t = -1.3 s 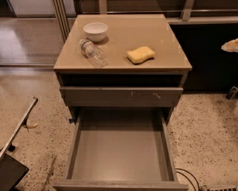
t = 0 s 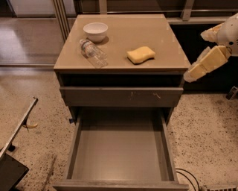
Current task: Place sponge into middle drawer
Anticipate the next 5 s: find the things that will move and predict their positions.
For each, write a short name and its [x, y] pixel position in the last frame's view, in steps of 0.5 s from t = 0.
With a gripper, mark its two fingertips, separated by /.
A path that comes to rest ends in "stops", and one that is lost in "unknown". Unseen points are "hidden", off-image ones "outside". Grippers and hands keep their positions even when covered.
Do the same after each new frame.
robot gripper: [186, 79]/[202, 35] [168, 69]/[191, 32] [165, 68]/[190, 32] [150, 66]/[175, 37] [138, 66]/[163, 41] [130, 67]/[153, 45] [128, 66]/[149, 47] [129, 65]/[147, 48] [131, 62]/[141, 51] [133, 62]/[141, 51] [136, 62]/[144, 51]

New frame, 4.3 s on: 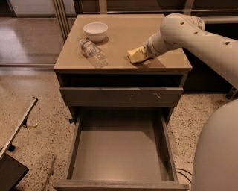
yellow sponge: [141, 54] [143, 54] [146, 60] [150, 75] [151, 102] [143, 117] [136, 131] [131, 136] [128, 139] [125, 139] [123, 137]
robot gripper: [132, 62]/[140, 51] [135, 62]/[143, 51] [141, 70]/[148, 57] [147, 86]/[153, 71] [150, 114]/[155, 95] [143, 127]/[147, 111] [135, 140]/[139, 127] [129, 145]/[134, 133] [125, 146]/[130, 135] [123, 146]/[128, 135] [121, 145]/[126, 134]

